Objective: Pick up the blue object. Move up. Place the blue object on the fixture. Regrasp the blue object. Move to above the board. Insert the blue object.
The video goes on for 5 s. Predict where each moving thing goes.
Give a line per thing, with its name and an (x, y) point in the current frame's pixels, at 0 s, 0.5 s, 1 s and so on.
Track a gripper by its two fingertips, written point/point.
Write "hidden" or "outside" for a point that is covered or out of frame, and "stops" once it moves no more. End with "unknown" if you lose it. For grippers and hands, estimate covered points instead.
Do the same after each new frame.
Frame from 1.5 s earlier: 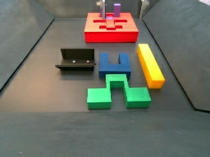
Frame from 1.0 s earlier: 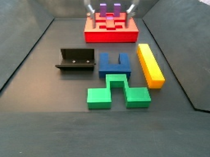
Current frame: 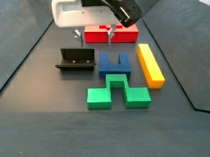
gripper: (82, 45)/(107, 44) (84, 50)/(107, 49) (81, 52)/(105, 52) (84, 53)/(107, 52) (89, 55)/(111, 54) (90, 56)/(112, 55) (92, 58)/(114, 57) (93, 59)/(115, 59) (94, 59)/(116, 58) (98, 59)/(112, 58) (101, 57)/(110, 57)

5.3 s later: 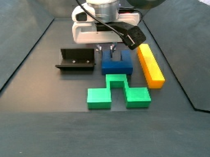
blue U-shaped block: (117, 63) (118, 59) (118, 55) (113, 51) (104, 46) (93, 41) (82, 36) (77, 37) (77, 40) (78, 44) (78, 49)
gripper: (100, 56)/(110, 56) (101, 56)/(111, 56) (99, 50)/(109, 50) (100, 47)/(110, 46) (92, 40)/(103, 40) (79, 29)/(90, 31) (67, 23)/(79, 25) (59, 24)/(71, 25) (60, 32)/(71, 33) (61, 33)/(73, 33) (61, 40)/(72, 40)

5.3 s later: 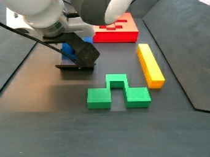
gripper: (56, 42)/(76, 41) (52, 39)/(76, 38) (48, 21)/(75, 20) (48, 22)/(74, 20) (43, 19)/(69, 18) (41, 15)/(68, 16) (43, 16)/(70, 17) (48, 26)/(74, 27) (48, 27)/(74, 28) (49, 32)/(74, 34) (53, 39)/(77, 41)

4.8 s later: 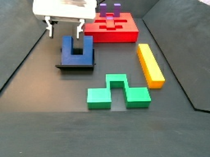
blue U-shaped block: (77, 51) (77, 51) (78, 51) (78, 50) (77, 50) (77, 50) (72, 28) (64, 0) hidden hidden hidden
gripper: (52, 37)/(76, 39) (55, 43)/(79, 44) (56, 44)/(80, 45) (62, 44)/(73, 44) (62, 44)/(73, 44) (62, 43)/(73, 44) (57, 28)/(69, 29) outside outside outside outside

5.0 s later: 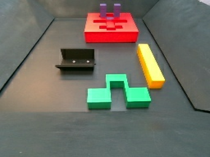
blue U-shaped block: hidden hidden hidden (97, 0) (97, 1) (98, 4) (101, 9) (108, 10) (110, 12) (111, 14) (111, 15)
gripper: outside outside outside outside outside outside (84, 2)/(93, 3) (93, 3)/(102, 3) (95, 6)/(104, 6) (96, 6)/(105, 6) (97, 7)/(105, 8)

